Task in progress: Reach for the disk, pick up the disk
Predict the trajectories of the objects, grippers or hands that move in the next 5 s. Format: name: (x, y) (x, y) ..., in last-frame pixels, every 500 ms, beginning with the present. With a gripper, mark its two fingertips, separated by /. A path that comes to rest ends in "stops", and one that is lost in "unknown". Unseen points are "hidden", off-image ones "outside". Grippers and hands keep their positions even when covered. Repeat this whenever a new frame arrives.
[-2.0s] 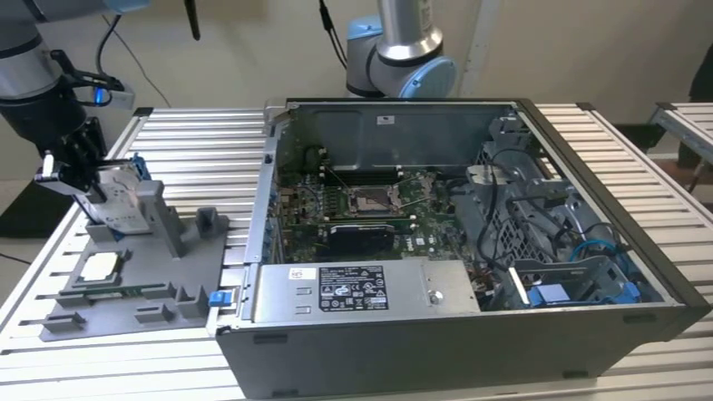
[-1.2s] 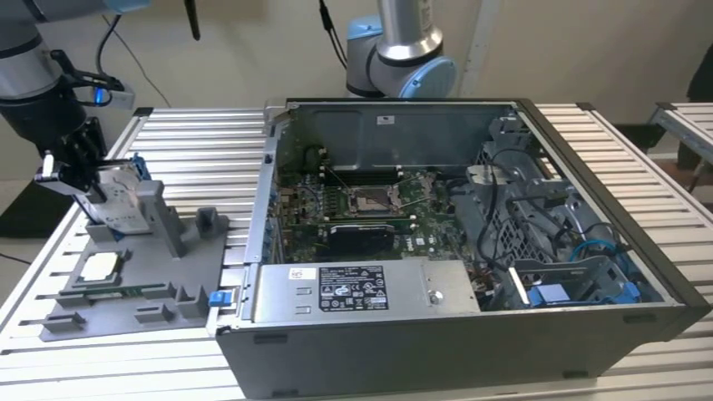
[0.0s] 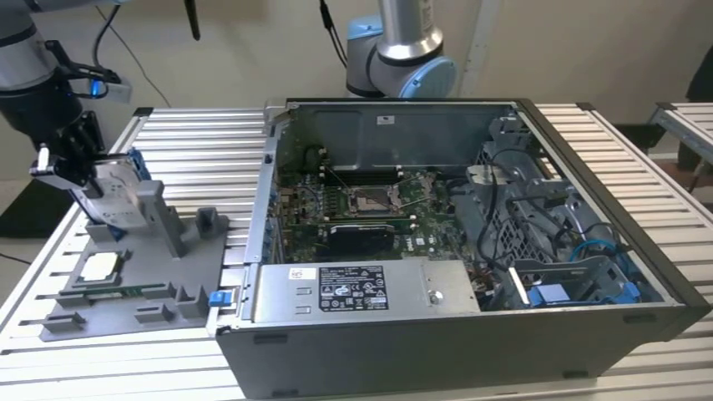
hard disk in blue caddy: (114, 195) (111, 190) (109, 186) (107, 181) (104, 177) (102, 172) (100, 168) (97, 164) (95, 159) (92, 153) (89, 147)
gripper: (102, 199)/(102, 199) (99, 195)/(99, 195) (97, 191)/(97, 191) (94, 186)/(94, 186) (91, 182)/(91, 182) (89, 178)/(89, 178) (86, 173)/(86, 173) (83, 169)/(83, 169) (80, 165)/(80, 165) (76, 159)/(76, 159) (73, 153)/(73, 153)

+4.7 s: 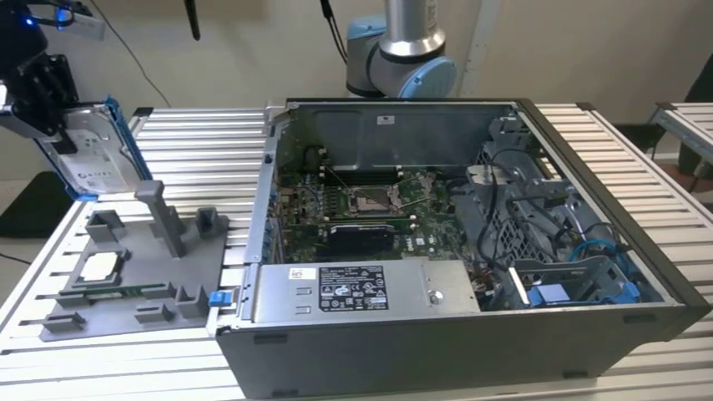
hard disk in blue caddy: (90, 150) (87, 146) (85, 142) (84, 140) (82, 138) (79, 132) (77, 126) (74, 121) (71, 115) (68, 110) (65, 105)
gripper: (75, 156)/(75, 156) (71, 150)/(71, 150) (69, 148)/(69, 148) (68, 146)/(68, 146) (67, 144)/(67, 144) (64, 140)/(64, 140) (61, 136)/(61, 136) (56, 128)/(56, 128) (52, 122)/(52, 122) (50, 117)/(50, 117) (47, 113)/(47, 113)

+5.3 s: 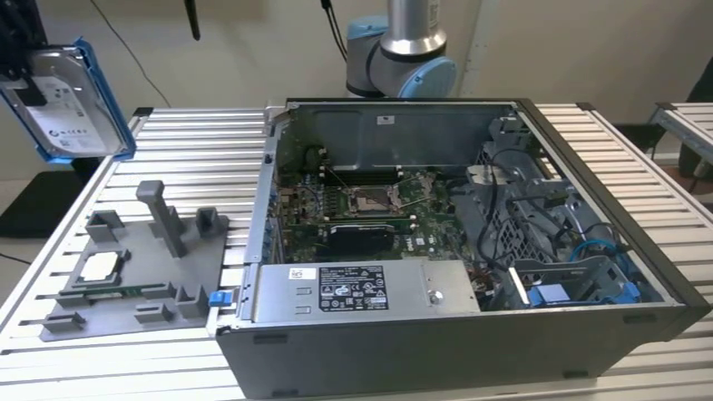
hard disk in blue caddy: (64, 102) (60, 96) (56, 88) (52, 80) (47, 71) (41, 61) (35, 49) (30, 41) (31, 39) (35, 39) (45, 39)
gripper: (45, 110)/(45, 110) (41, 105)/(41, 105) (36, 97)/(36, 97) (31, 89)/(31, 89) (25, 80)/(25, 80) (19, 70)/(19, 70) (11, 58)/(11, 58) (5, 48)/(5, 48) (5, 48)/(5, 48) (12, 48)/(12, 48) (23, 47)/(23, 47)

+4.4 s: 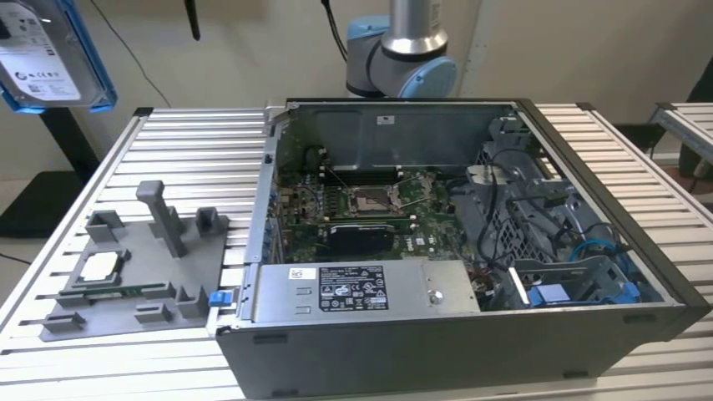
hard disk in blue caddy: (33, 39) (43, 39) (53, 39) (63, 39) (74, 39) (84, 40) (95, 40) (106, 40) (117, 40) (129, 40) (143, 40)
gripper: (10, 48)/(10, 48) (21, 47)/(21, 47) (31, 47)/(31, 47) (42, 47)/(42, 47) (53, 47)/(53, 47) (64, 46)/(64, 46) (75, 46)/(75, 46) (85, 46)/(85, 46) (96, 45)/(96, 45) (110, 45)/(110, 45) (125, 45)/(125, 45)

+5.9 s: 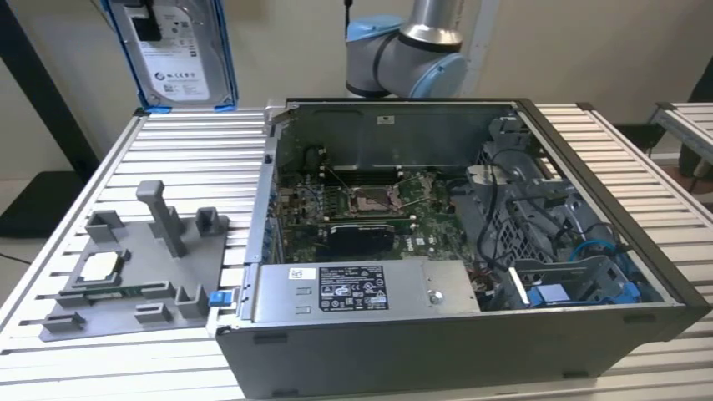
hard disk in blue caddy: (172, 41) (186, 41) (200, 41) (218, 41) (232, 41) (246, 42) (262, 42) (272, 42) (280, 42) (284, 42) (290, 42)
gripper: (155, 45)/(155, 45) (171, 45)/(171, 45) (186, 45)/(186, 45) (200, 45)/(200, 45) (216, 45)/(216, 45) (232, 45)/(232, 45) (246, 45)/(246, 45) (255, 45)/(255, 45) (262, 45)/(262, 45) (267, 45)/(267, 45) (271, 45)/(271, 45)

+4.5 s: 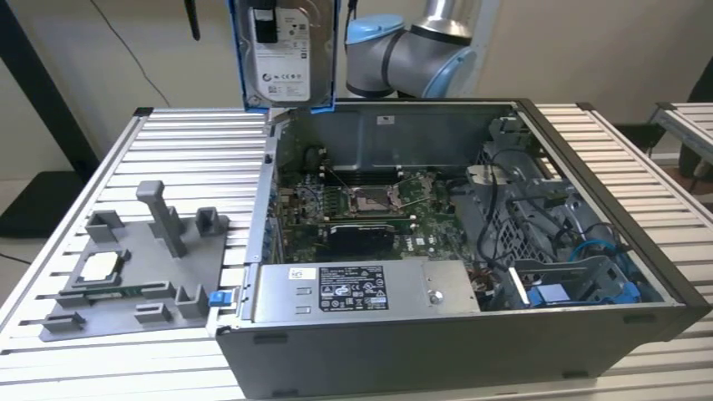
hard disk in blue caddy: (284, 42) (290, 42) (294, 42) (299, 42) (306, 43) (312, 43) (322, 43) (332, 43) (349, 43) (356, 43) (365, 43)
gripper: (267, 45)/(267, 45) (271, 45)/(271, 45) (276, 45)/(276, 45) (281, 45)/(281, 45) (287, 45)/(287, 45) (292, 45)/(292, 45) (300, 45)/(300, 45) (311, 45)/(311, 45) (326, 45)/(326, 45) (335, 45)/(335, 45) (344, 44)/(344, 44)

